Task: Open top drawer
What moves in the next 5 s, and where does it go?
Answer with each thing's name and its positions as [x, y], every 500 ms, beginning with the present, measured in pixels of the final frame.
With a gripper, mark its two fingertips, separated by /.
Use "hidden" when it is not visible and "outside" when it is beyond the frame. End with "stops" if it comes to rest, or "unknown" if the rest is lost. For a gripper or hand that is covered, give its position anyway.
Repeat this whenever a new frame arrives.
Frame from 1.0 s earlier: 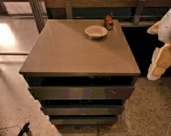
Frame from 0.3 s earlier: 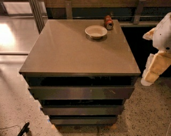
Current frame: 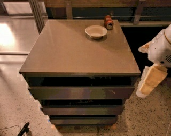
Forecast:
robot gripper: [139, 50]/[140, 95] [134, 64]/[137, 112] [130, 73]/[134, 120] [127, 77]/[130, 123] [118, 83]/[118, 123] [118, 84]/[118, 123] [117, 86]/[116, 123] [115, 87]/[113, 121] [111, 85]/[106, 114] [111, 84]/[106, 113] [110, 80]/[103, 109]

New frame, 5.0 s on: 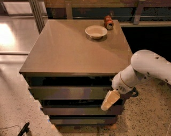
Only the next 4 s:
gray drawer: [81, 91] [81, 91] [81, 91] [80, 97] [80, 97] [80, 101] [79, 105] [79, 108] [79, 108]
robot gripper: [110, 80]/[103, 109] [108, 82]/[102, 109] [110, 83]/[105, 112] [114, 89]/[112, 120] [111, 90]/[109, 120] [115, 96]/[115, 126] [118, 102]/[121, 132] [121, 106]/[126, 135] [122, 107]/[128, 135]

